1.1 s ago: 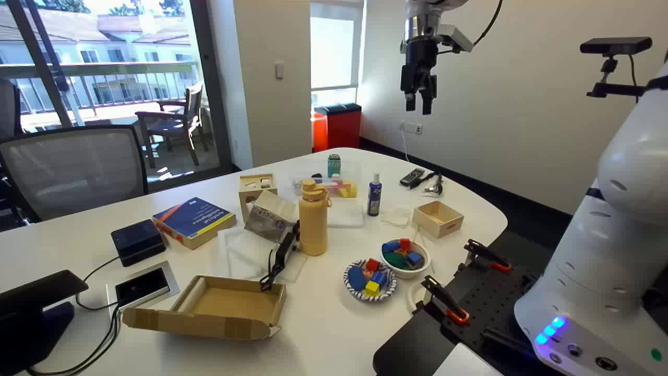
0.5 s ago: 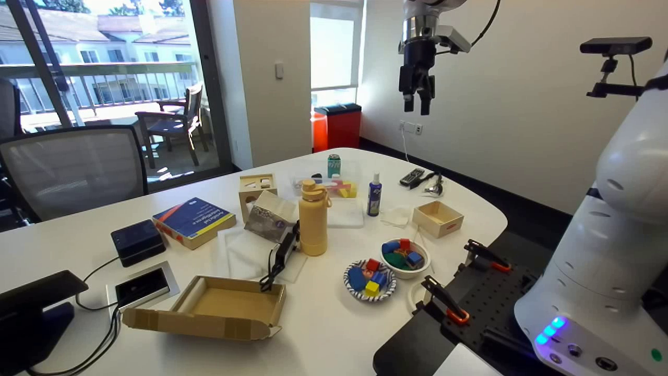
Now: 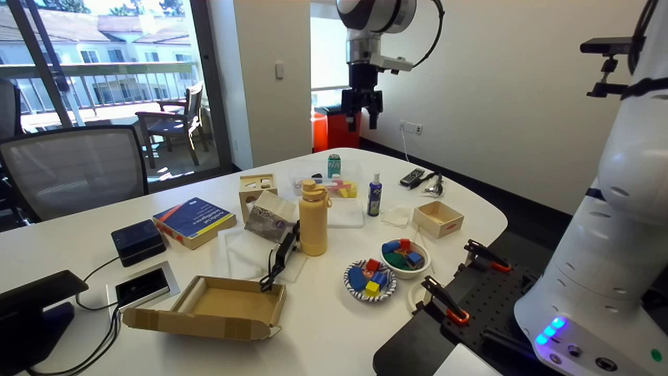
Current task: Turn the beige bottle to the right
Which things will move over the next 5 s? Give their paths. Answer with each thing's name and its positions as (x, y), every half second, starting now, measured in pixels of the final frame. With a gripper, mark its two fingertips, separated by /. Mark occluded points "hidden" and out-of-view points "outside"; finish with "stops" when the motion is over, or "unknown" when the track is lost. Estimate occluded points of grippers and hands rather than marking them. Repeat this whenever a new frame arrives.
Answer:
gripper: (371, 130)/(352, 132) (339, 148)/(316, 155) (326, 163)/(301, 170) (326, 175)/(301, 181) (324, 180)/(299, 187) (319, 181)/(294, 188) (320, 181)/(295, 188) (313, 182)/(300, 186) (312, 183)/(300, 187) (318, 183)/(306, 186) (321, 183)/(308, 185)

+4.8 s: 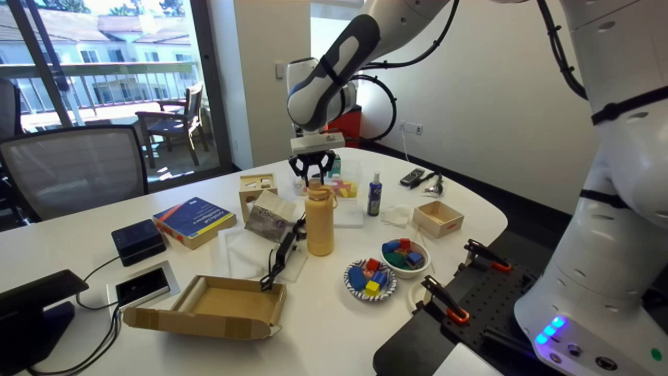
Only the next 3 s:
gripper: (321, 183)/(308, 185) (320, 184)/(307, 185) (318, 184)/(306, 184) (316, 185)/(304, 184) (326, 189)/(307, 188) (327, 177)/(304, 176) (322, 152)/(295, 153)

